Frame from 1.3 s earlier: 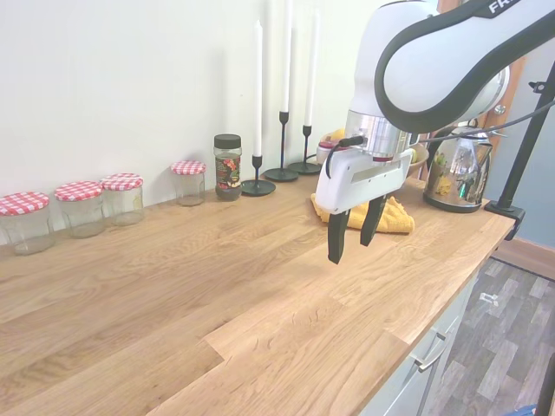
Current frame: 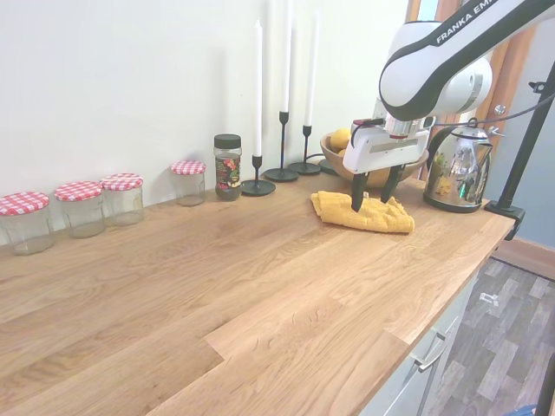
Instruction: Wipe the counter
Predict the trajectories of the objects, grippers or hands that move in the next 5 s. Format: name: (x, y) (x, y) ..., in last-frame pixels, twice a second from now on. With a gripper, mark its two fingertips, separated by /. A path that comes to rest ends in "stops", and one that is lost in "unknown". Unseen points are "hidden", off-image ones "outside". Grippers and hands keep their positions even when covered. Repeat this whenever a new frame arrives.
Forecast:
yellow cloth: (362, 213) (362, 213) (363, 213) (364, 212) (364, 211) (364, 210) (363, 210) (314, 223) (263, 249) (224, 283) (256, 254)
robot gripper: (356, 211)/(383, 202) (352, 213)/(378, 205) (350, 214)/(374, 207) (353, 214)/(374, 207) (356, 213)/(372, 207) (360, 213)/(370, 208) (358, 213)/(369, 208) (309, 227)/(320, 220) (258, 255)/(270, 245) (219, 292)/(232, 278) (252, 260)/(263, 250)

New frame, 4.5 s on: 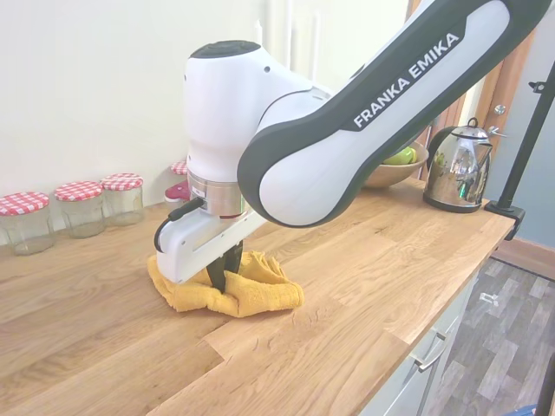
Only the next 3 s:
yellow cloth: (224, 283) (256, 254) (311, 223) (356, 210) (375, 207) (375, 208) (382, 213)
robot gripper: (219, 292)/(232, 278) (252, 260)/(263, 250) (307, 227)/(318, 220) (353, 212)/(363, 207) (370, 209)/(381, 205) (368, 211)/(383, 205) (369, 212)/(394, 209)

